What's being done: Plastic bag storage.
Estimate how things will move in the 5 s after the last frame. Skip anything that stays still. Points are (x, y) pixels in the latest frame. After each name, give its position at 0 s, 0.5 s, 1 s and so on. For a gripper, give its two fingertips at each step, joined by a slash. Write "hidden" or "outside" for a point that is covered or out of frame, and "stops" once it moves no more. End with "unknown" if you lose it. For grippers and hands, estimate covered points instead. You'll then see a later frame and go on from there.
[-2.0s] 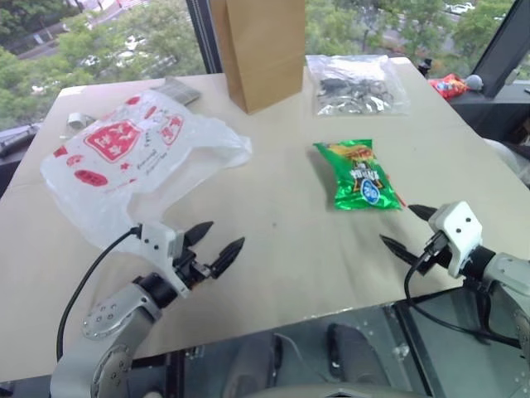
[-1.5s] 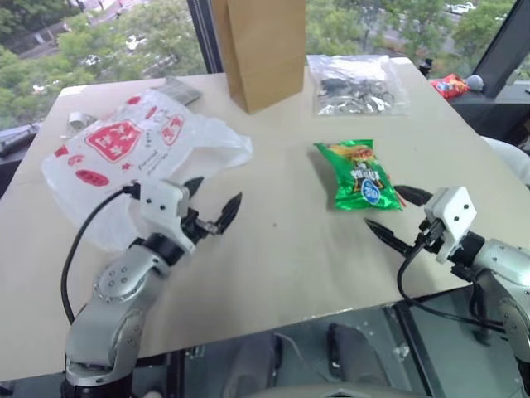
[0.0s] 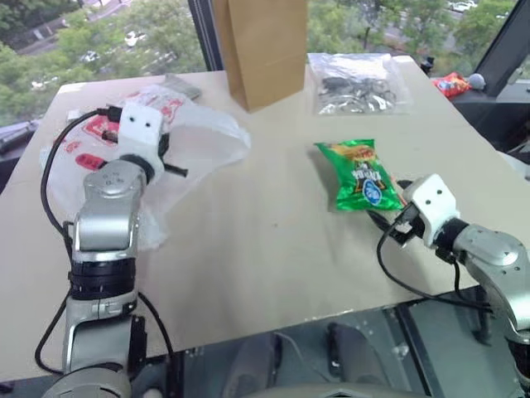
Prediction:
white plastic bag with red print: (142, 159) (160, 162) (163, 162) (169, 160) (203, 158) (210, 164) (224, 166) (215, 163) (219, 163) (219, 163) (225, 176)
green snack packet: (361, 175) (360, 175) (356, 163) (259, 173) (228, 156) (248, 155) (225, 167) (243, 164) (248, 163) (248, 163) (247, 177)
red lollipop: (394, 190) hidden (411, 186) (411, 186) (404, 185) (399, 184) (398, 183) (398, 183) hidden hidden (394, 197)
left gripper: (160, 134)/(168, 137) (188, 129)/(195, 131) (196, 128)/(203, 131) (200, 113)/(206, 116) (238, 125)/(244, 129) (243, 127)/(249, 131) (258, 116)/(263, 120) (249, 127)/(254, 131) (253, 124)/(258, 128) (253, 124)/(258, 128) (240, 158)/(245, 163)
right gripper: (366, 210)/(397, 182) (331, 184)/(365, 164) (341, 172)/(356, 163) (272, 177)/(276, 166) (218, 158)/(224, 149) (247, 158)/(253, 149) (219, 166)/(228, 158) (250, 157)/(271, 119) (266, 162)/(296, 125) (266, 162)/(296, 125) (287, 181)/(314, 153)

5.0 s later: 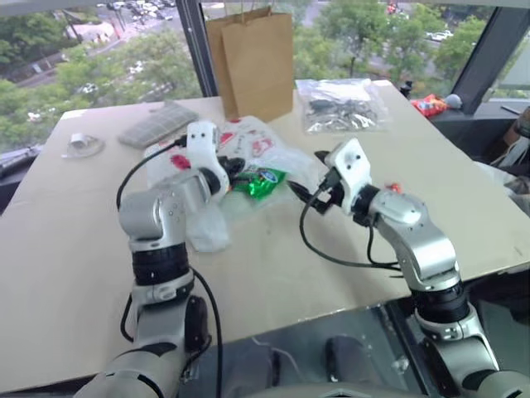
white plastic bag with red print: (225, 176) (217, 172) (221, 182) (217, 196) (213, 192) (210, 182) (217, 177) stops
green snack packet: (247, 177) (241, 189) (239, 194) (236, 204) (231, 200) (228, 192) (235, 188) (246, 180) (252, 178) stops
red lollipop: (394, 197) (393, 200) (391, 202) (391, 202) (394, 194) (397, 188) (410, 191) (410, 191) (409, 189) (384, 197) (359, 204)
left gripper: (240, 158)/(245, 163) (225, 187)/(231, 190) (214, 213)/(220, 215) (206, 238)/(212, 240) (208, 235)/(215, 236) (215, 220)/(223, 221) (225, 195)/(234, 195) (215, 170)/(253, 173) (219, 171)/(253, 177) (223, 183)/(251, 191) (228, 196)/(250, 205)
right gripper: (287, 181)/(314, 153) (314, 196)/(344, 176) (343, 216)/(378, 204) (372, 241)/(411, 235) (378, 244)/(418, 239) (376, 234)/(414, 229) (371, 216)/(410, 209) (365, 200)/(404, 188) (369, 177)/(410, 167) (357, 191)/(384, 182) (344, 205)/(358, 198)

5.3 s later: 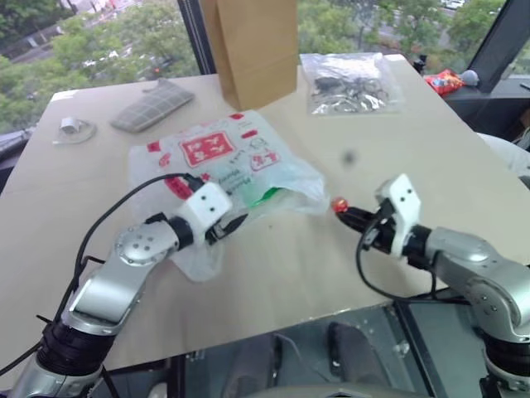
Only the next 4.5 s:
white plastic bag with red print: (219, 179) (219, 173) (215, 170) (211, 169) (223, 175) (243, 188) (246, 192) (252, 193) (271, 169) (290, 146)
green snack packet: (248, 177) (243, 172) (238, 171) (240, 174) (253, 179) (270, 188) (272, 191) (271, 191) (278, 183) (286, 175)
red lollipop: (344, 209) (290, 199) (240, 179) (225, 161) (237, 156) hidden hidden hidden hidden hidden
left gripper: (230, 203)/(248, 214) (221, 161)/(230, 165) (214, 132)/(221, 136) (222, 138)/(229, 142) (227, 149)/(239, 157) (232, 160)/(252, 173) (225, 183)/(242, 196) (198, 229)/(208, 244) (216, 176)/(224, 186) (234, 123)/(239, 127)
right gripper: (336, 214)/(342, 207) (284, 204)/(290, 196) (235, 185)/(244, 173) (228, 176)/(245, 153) (261, 189)/(285, 158) (272, 218)/(288, 180) (296, 233)/(305, 191) (345, 214)/(367, 186) (368, 164)/(381, 147) (391, 114)/(396, 108)

